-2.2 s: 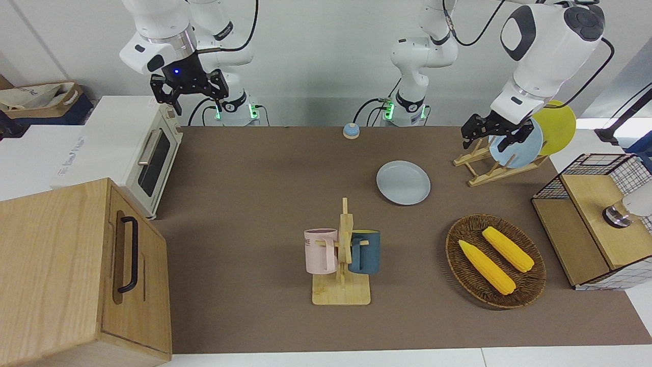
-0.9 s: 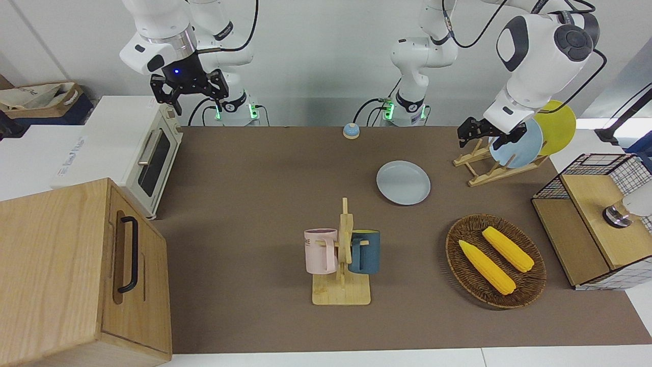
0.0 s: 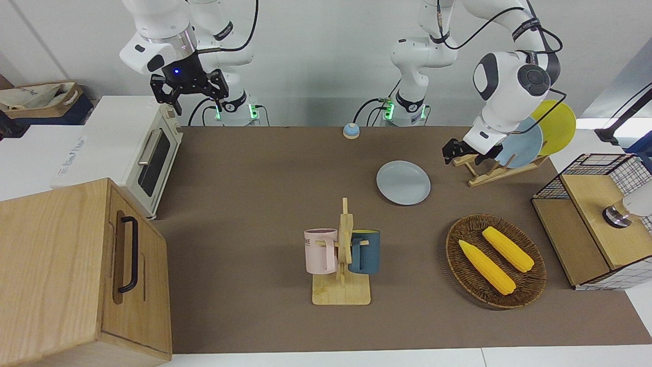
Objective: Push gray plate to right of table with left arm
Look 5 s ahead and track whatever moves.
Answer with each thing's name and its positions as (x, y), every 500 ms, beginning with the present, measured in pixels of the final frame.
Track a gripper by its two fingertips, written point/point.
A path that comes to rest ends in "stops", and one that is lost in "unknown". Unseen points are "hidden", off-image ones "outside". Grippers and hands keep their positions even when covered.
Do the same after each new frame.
gray plate: (403, 182) (403, 182) (403, 182) (403, 182) (403, 182) (403, 182) (403, 182) (402, 182) (399, 182) (388, 182) (371, 180)
robot's left gripper: (448, 162)/(475, 162) (439, 167)/(465, 168) (431, 170)/(455, 169) (426, 172)/(450, 172) (424, 175)/(447, 174) (415, 178)/(436, 176) (416, 179)/(433, 178) (423, 180)/(425, 180) (423, 180)/(424, 180) (410, 178)/(410, 178) (393, 175)/(394, 175)

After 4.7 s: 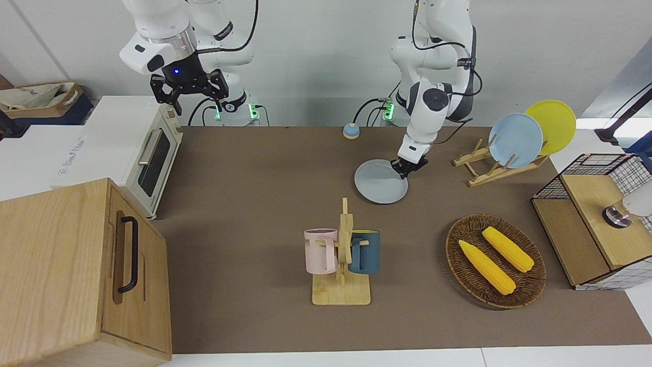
gray plate: (381, 181) (363, 179) (346, 178) (329, 179) (311, 180) (297, 180) (284, 181) (272, 181) (261, 181) (256, 181) (253, 181)
robot's left gripper: (402, 177)/(403, 177) (384, 174)/(385, 174) (367, 173)/(368, 173) (350, 173)/(351, 173) (332, 173)/(333, 172) (317, 172)/(318, 172) (305, 173)/(306, 173) (292, 172)/(293, 172) (282, 171)/(283, 171) (276, 172)/(277, 172) (270, 176)/(280, 172)

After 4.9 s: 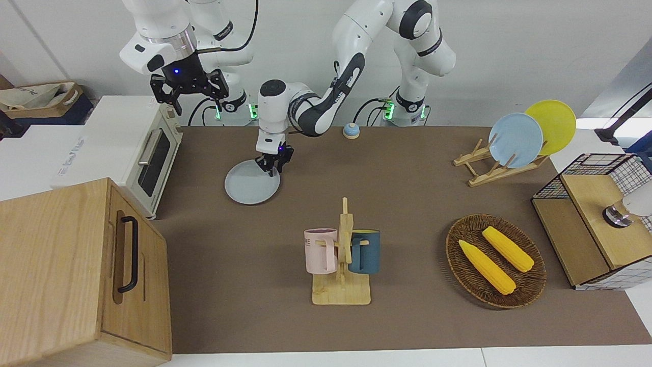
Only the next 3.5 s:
robot's left gripper: (271, 176)/(280, 172) (268, 179)/(288, 169) (271, 178)/(292, 166) (294, 170)/(319, 159) (330, 163)/(358, 152) (378, 148)/(408, 140) (432, 138)/(464, 134) (472, 131)/(504, 130)

